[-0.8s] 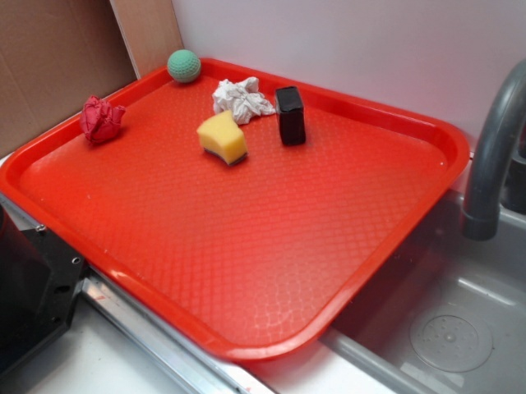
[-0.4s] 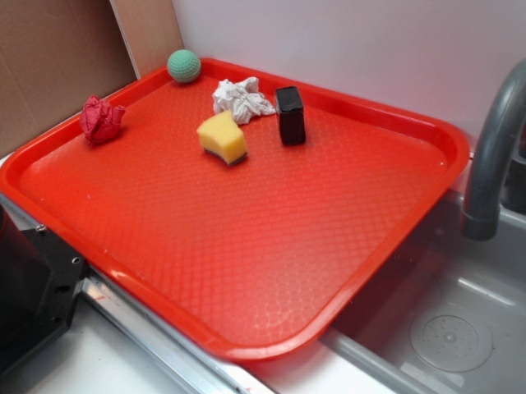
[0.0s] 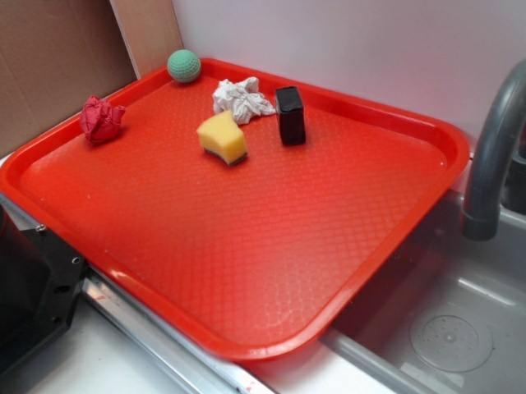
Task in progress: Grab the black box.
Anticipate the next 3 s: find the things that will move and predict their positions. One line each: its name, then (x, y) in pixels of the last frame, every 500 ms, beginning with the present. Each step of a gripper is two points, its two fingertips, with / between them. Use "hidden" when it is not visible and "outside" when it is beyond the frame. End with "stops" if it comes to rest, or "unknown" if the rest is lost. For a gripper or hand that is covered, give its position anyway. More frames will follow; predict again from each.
black box: (290, 116) (290, 116) (290, 116) (290, 116) (290, 116) (282, 116) (273, 117)
yellow sponge: (222, 139) (222, 139) (222, 139) (222, 139) (222, 139) (217, 141) (212, 144)
robot gripper: outside outside (157, 25)/(221, 20) (206, 64)/(274, 59) (246, 95)/(311, 88) (247, 113)/(302, 109) (248, 130)/(292, 131)

